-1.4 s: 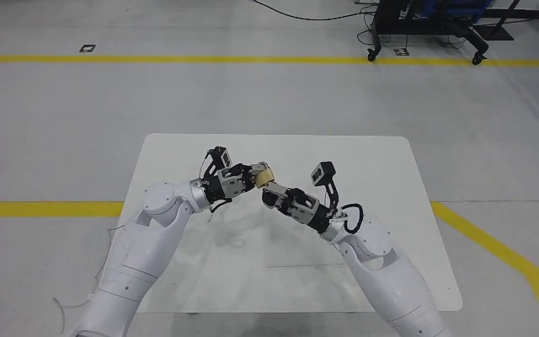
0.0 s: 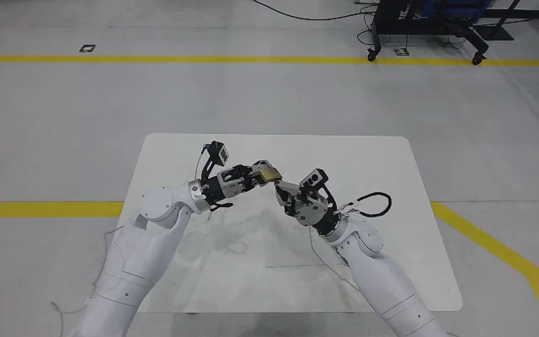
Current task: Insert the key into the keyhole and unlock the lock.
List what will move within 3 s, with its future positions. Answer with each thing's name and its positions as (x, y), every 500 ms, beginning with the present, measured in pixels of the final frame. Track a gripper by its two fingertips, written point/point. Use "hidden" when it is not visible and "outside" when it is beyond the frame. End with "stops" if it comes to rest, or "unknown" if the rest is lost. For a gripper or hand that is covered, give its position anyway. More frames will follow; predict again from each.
brass padlock: (268, 172) (267, 177) (267, 183) (288, 211) (291, 220) stops
small metal key: (277, 182) (274, 189) (270, 196) (291, 223) (293, 231) stops
robot's left gripper: (270, 167)/(270, 166) (267, 164)/(267, 163) (272, 170)/(272, 170) (291, 201)/(291, 201) (291, 215)/(291, 215) (281, 213)/(311, 202) (251, 179)/(283, 172)
robot's right gripper: (276, 182)/(275, 182) (271, 184)/(258, 202) (297, 185)/(292, 199) (357, 181)/(353, 200) stops

